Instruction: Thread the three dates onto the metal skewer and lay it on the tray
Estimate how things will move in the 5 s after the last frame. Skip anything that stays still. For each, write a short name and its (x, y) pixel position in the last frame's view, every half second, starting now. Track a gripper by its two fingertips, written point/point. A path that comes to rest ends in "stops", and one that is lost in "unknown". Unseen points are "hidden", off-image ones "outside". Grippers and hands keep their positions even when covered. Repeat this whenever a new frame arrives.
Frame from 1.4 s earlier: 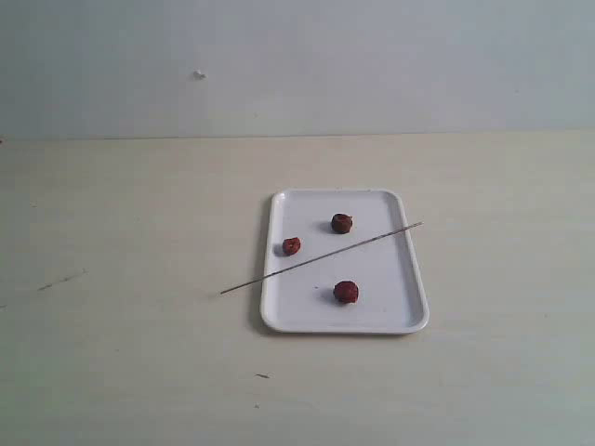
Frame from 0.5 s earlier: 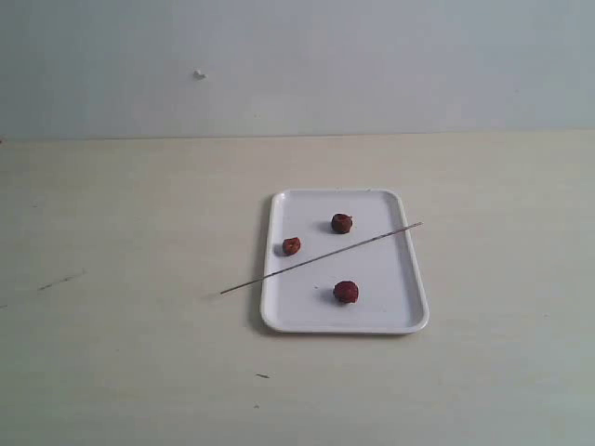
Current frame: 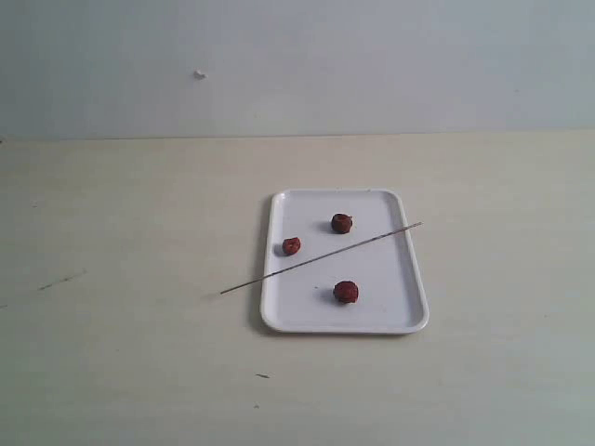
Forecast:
robot's left gripper: outside outside outside outside outside outside outside (107, 222)/(107, 222) (190, 264)/(190, 265) (256, 262)/(262, 296) (280, 249)/(290, 281)

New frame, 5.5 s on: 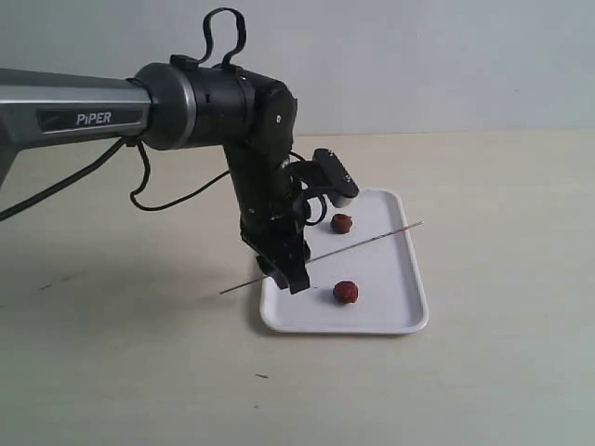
thin metal skewer: (322, 258) (320, 257) (320, 256) (321, 256) (321, 256) (313, 232) (301, 194) (259, 176) (208, 180) (174, 182) (166, 180)
robot's left gripper: (280, 263)/(293, 292) (289, 277)/(301, 305) (291, 251)/(303, 281) (282, 253)/(291, 283) (282, 257)/(292, 286) (282, 272)/(290, 296) (287, 247)/(288, 249) (202, 207)/(203, 208) (150, 216)/(151, 217) (119, 204)/(119, 206) (111, 204)/(112, 206)

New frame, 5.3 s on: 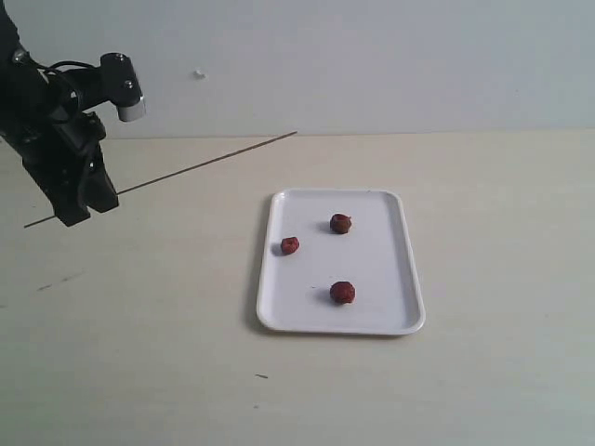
thin metal skewer: (161, 179) (153, 176) (139, 172) (139, 171) (141, 166) (142, 161) (144, 158) (147, 156) (151, 153) stops
dark brownish-red date: (340, 224) (340, 224) (340, 224) (340, 224) (340, 224) (339, 224) (337, 224) (347, 224) (356, 224) stops
robot's left gripper: (112, 203)/(112, 205) (114, 203)/(115, 205) (94, 198)/(95, 200) (93, 198)/(94, 200) (96, 191)/(96, 193) (96, 191)/(97, 192) (100, 187)/(100, 188) (107, 184)/(108, 186) stops
robot's right gripper: outside (478, 93)/(479, 93) (404, 194)/(405, 194) (329, 187)/(341, 186) (319, 208)/(348, 206) (316, 216)/(346, 219) (320, 215)/(351, 219) (328, 231)/(359, 236) (341, 228)/(372, 231) (352, 217)/(381, 210) (331, 225)/(373, 213)

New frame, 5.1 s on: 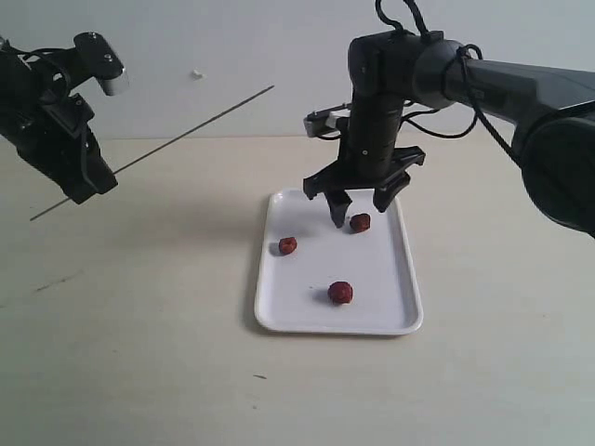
thin metal skewer: (152, 151) (152, 151) (152, 151) (152, 151) (162, 151) (190, 168) (240, 197) (266, 202) (272, 202) (277, 203) (278, 200)
dark brownish-red date: (360, 222) (362, 223) (362, 224) (361, 224) (369, 191) (370, 146) (366, 105) (363, 99) (353, 100) (346, 101) (343, 102)
robot's left gripper: (110, 184)/(111, 185) (110, 183)/(111, 185) (111, 183)/(111, 184) (111, 183)/(112, 184) (112, 182)/(112, 183) (155, 206)/(156, 207) (224, 243)/(225, 244) (257, 255)/(258, 256) (257, 249)/(258, 250) stops
robot's right gripper: (336, 224)/(379, 210) (340, 238)/(375, 227) (346, 235)/(369, 229) (348, 234)/(367, 230) (343, 231)/(362, 229) (355, 145)/(373, 151) (354, 103)/(370, 113) (342, 92)/(356, 104) (339, 96)/(353, 109) (333, 98)/(347, 111) (332, 99)/(345, 112)

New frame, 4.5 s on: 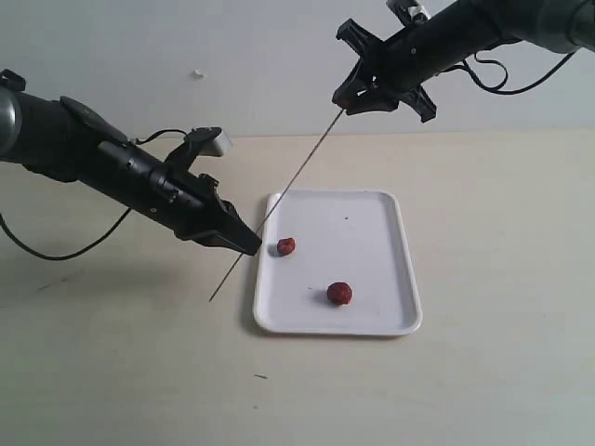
thin metal skewer: (277, 203) (278, 200) (280, 195) (289, 180) (300, 161) (306, 140) (279, 133) (205, 118) (177, 111) (165, 108) (165, 108)
dark brownish-red date: (346, 101) (343, 102) (341, 102) (334, 104) (317, 107) (317, 106) (294, 99) (223, 76) (193, 69) (179, 66) (179, 65)
robot's left gripper: (257, 248)/(258, 248) (257, 246)/(258, 246) (259, 242)/(260, 243) (270, 227)/(272, 227) (295, 205)/(296, 205) (305, 191)/(306, 191) (266, 188)/(267, 187) (201, 169)/(201, 169) (166, 160)/(166, 159) (161, 159)/(161, 158) (161, 158)/(161, 157)
robot's right gripper: (333, 98)/(347, 111) (332, 99)/(345, 112) (328, 99)/(342, 112) (322, 102)/(336, 115) (298, 109)/(313, 121) (288, 110)/(321, 131) (316, 95)/(359, 107) (319, 156)/(349, 149) (280, 240)/(315, 215) (261, 262)/(297, 238) (269, 259)/(304, 234)

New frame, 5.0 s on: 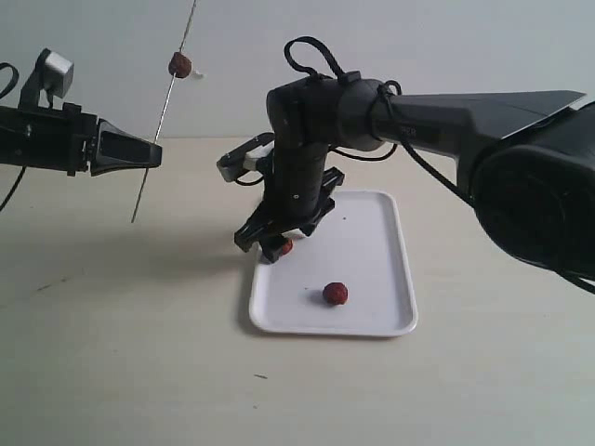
thin metal skewer: (165, 108) (165, 108) (165, 107) (165, 107) (171, 127) (198, 181) (223, 184) (248, 187) (258, 188) stops
dark brownish-red date: (179, 65) (179, 65) (179, 63) (179, 63) (191, 84) (232, 146) (257, 156) (282, 166) (292, 170) stops
small red date: (284, 246) (281, 246) (279, 248) (278, 249) (302, 221) (348, 174) (358, 152) (368, 130) (371, 122) stops
robot's left gripper: (161, 158)/(161, 157) (161, 157)/(161, 157) (161, 155)/(162, 155) (161, 155)/(162, 155) (161, 159)/(161, 159) (171, 227)/(172, 228) (185, 223)/(186, 224) (219, 222)/(220, 223) stops
robot's right gripper: (269, 259)/(304, 234) (265, 256)/(295, 237) (264, 255)/(287, 243) (265, 254)/(284, 245) (291, 243)/(308, 237) (336, 170)/(350, 174) (369, 114)/(379, 125) (363, 114)/(373, 126) (353, 116)/(363, 128) (353, 116)/(363, 128) (360, 115)/(370, 126)

